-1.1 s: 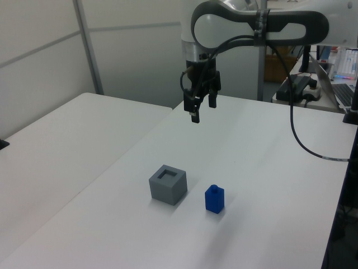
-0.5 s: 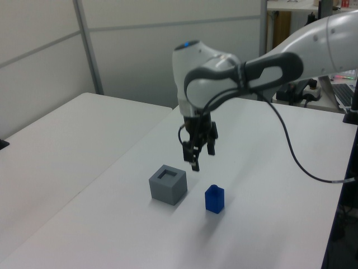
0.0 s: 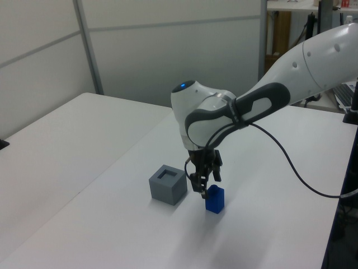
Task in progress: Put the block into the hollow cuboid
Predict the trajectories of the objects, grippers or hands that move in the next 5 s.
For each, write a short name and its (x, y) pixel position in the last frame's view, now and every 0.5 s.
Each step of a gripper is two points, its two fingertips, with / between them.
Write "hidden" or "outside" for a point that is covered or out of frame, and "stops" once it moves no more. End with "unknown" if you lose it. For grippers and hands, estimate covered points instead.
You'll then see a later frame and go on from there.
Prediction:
blue block: (215, 200) (215, 198) (200, 155) (166, 149) (158, 168) (168, 167) (171, 169) stops
gripper: (217, 180)/(205, 197) (221, 189)/(214, 199) (208, 148)/(201, 156) (175, 143)/(166, 150) (165, 160)/(156, 168) (175, 160)/(167, 167) (178, 160)/(170, 168) (180, 156)/(167, 169) (189, 132)/(173, 146) (221, 115)/(206, 130) (220, 116)/(205, 130)

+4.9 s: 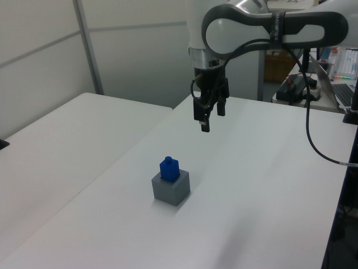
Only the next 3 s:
gripper: (222, 116)/(207, 130) (219, 116)/(204, 131) (218, 118)/(204, 133) (212, 122)/(198, 137) (211, 125)/(198, 141) (211, 125)/(198, 140) unknown

